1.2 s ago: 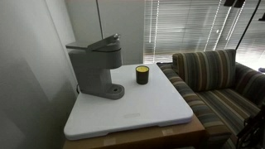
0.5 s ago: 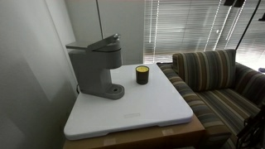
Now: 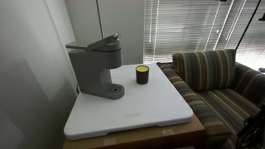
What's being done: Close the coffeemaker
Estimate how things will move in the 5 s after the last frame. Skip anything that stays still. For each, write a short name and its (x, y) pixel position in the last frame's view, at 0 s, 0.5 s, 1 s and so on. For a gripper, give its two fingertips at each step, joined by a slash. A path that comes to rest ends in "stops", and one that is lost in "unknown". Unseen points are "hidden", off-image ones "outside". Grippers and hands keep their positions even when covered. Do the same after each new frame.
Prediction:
gripper: (222, 2)/(215, 1) (191, 4)/(187, 4) (165, 7)/(162, 7) (160, 7)/(157, 8) (151, 10)/(148, 11) (133, 19)/(130, 20) (122, 21)/(121, 21) (120, 27)/(120, 27) (116, 28)/(116, 28) (116, 31)/(116, 31) (117, 35)/(117, 35)

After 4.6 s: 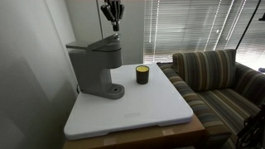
gripper: (116, 31)/(116, 31) (117, 35)/(117, 35) (118, 36)/(118, 36) (120, 44)/(120, 44) (120, 44)/(120, 44) (120, 44)/(120, 44) (122, 45)/(122, 45) (130, 51)/(130, 51) (133, 38)/(132, 38) (141, 22)/(141, 22) (143, 21)/(140, 21)

